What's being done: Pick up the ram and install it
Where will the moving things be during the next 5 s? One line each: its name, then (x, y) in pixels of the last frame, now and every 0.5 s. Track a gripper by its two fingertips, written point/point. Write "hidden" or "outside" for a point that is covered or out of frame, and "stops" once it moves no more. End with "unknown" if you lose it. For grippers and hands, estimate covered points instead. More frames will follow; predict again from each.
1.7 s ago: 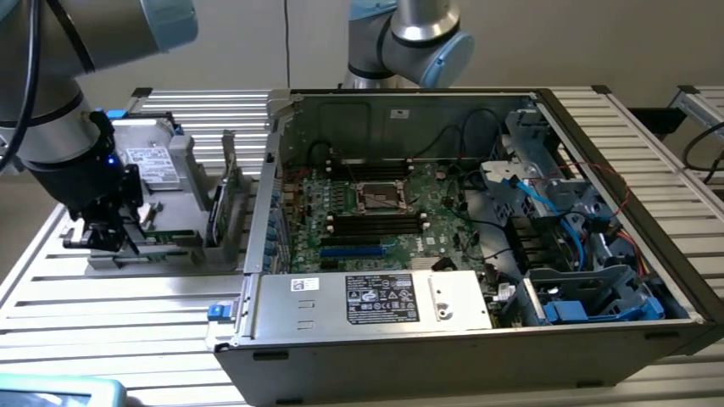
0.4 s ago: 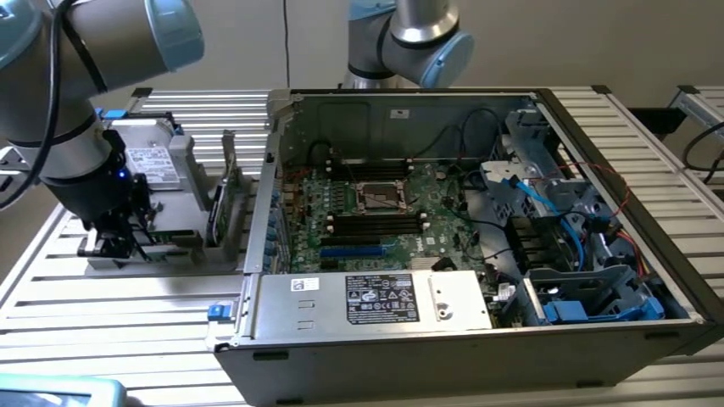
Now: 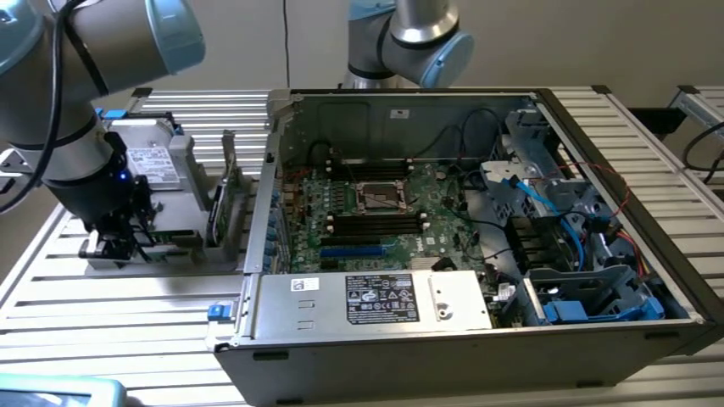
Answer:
green RAM stick: (141, 259) (141, 259) (141, 259) (141, 259) (141, 259) (141, 259) (141, 259) (139, 257) (138, 255) (133, 249) (126, 240)
gripper: (146, 247)/(140, 261) (148, 249)/(142, 263) (148, 249)/(142, 263) (148, 250)/(142, 263) (149, 251)/(143, 265) (150, 251)/(144, 265) (148, 255)/(145, 261) (147, 257)/(146, 259) (146, 256)/(145, 258) (139, 247)/(138, 249) (130, 237)/(129, 239)

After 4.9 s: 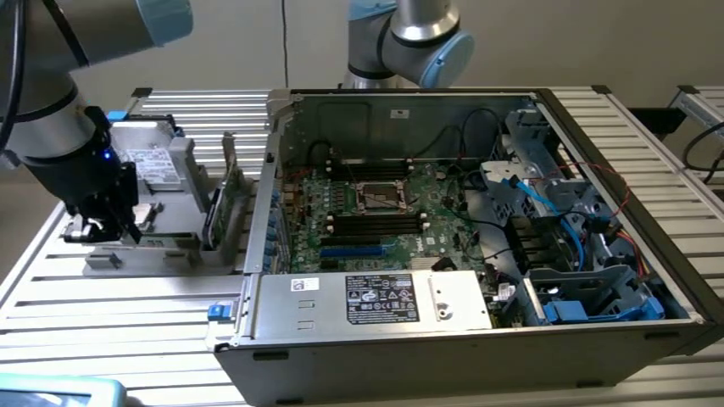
green RAM stick: (128, 242) (119, 231) (108, 221) (96, 210) (83, 198) (71, 190) (61, 186) (52, 183) (49, 182) (46, 180) (44, 178)
gripper: (132, 239)/(131, 241) (123, 229)/(122, 231) (113, 218)/(111, 220) (102, 208)/(100, 210) (90, 196)/(89, 199) (79, 186)/(77, 188) (70, 183)/(68, 185) (63, 181)/(61, 183) (58, 177)/(56, 179) (53, 175)/(51, 177) (50, 175)/(48, 177)

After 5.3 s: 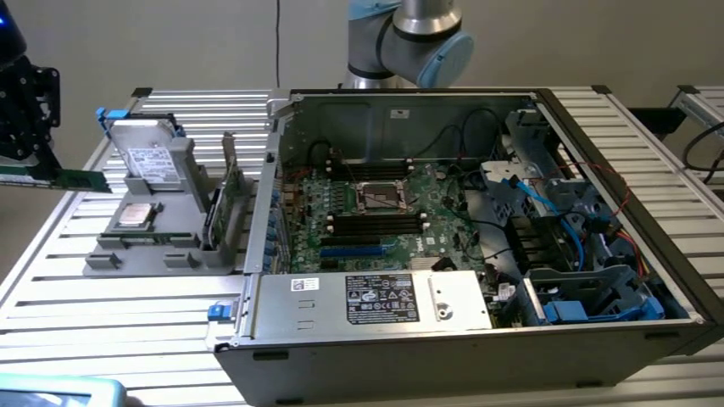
green RAM stick: (42, 177) (46, 176) (50, 175) (64, 170) (78, 166) (92, 160) (107, 154) (122, 146) (136, 138) (151, 131) (169, 125)
gripper: (50, 175)/(48, 177) (52, 174)/(49, 176) (60, 172)/(58, 174) (72, 168)/(70, 170) (88, 163)/(87, 165) (105, 157)/(103, 160) (120, 150)/(119, 153) (134, 142)/(133, 145) (150, 133)/(148, 136) (165, 126)/(164, 128) (183, 121)/(182, 124)

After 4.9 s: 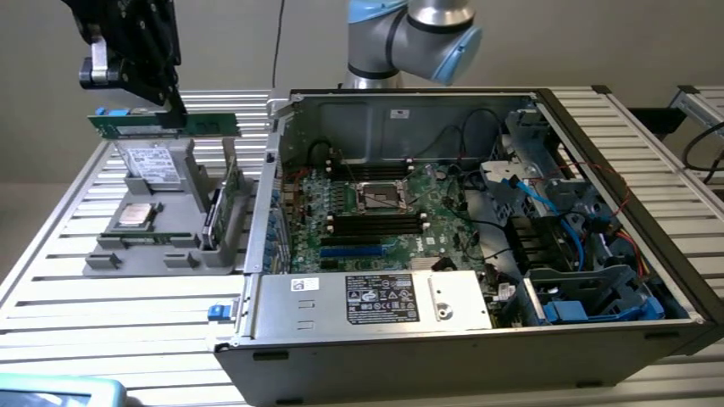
green RAM stick: (164, 125) (187, 123) (212, 120) (237, 116) (261, 114) (285, 115) (309, 117) (333, 119) (355, 124) (376, 130) (390, 134)
gripper: (179, 122)/(178, 124) (202, 119)/(202, 122) (228, 116)/(227, 119) (252, 112)/(252, 115) (277, 109)/(276, 111) (300, 111)/(300, 114) (323, 114)/(323, 117) (346, 116)/(346, 119) (369, 123)/(369, 126) (390, 128)/(390, 130) (404, 132)/(405, 135)

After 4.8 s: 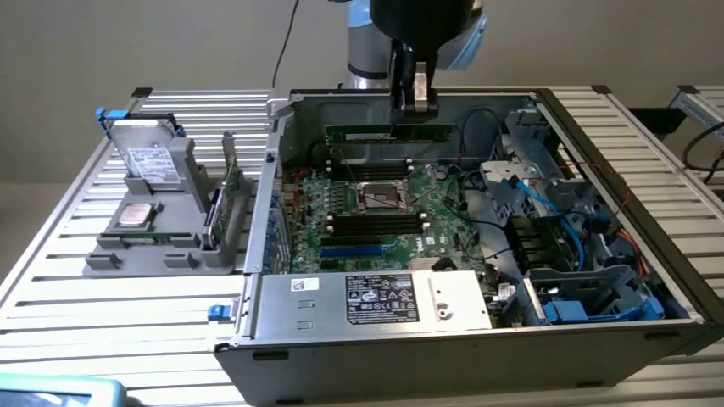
green RAM stick: (389, 133) (391, 134) (393, 135) (396, 136) (394, 137) (392, 139) (387, 144) (382, 148) (379, 152) (380, 157) (380, 161)
gripper: (401, 130)/(401, 133) (407, 135)/(407, 138) (408, 136)/(408, 139) (405, 132)/(406, 134) (404, 135)/(405, 137) (402, 136)/(402, 139) (396, 140)/(397, 143) (390, 145)/(390, 147) (388, 150)/(388, 152) (388, 155)/(389, 157) (391, 159)/(391, 161)

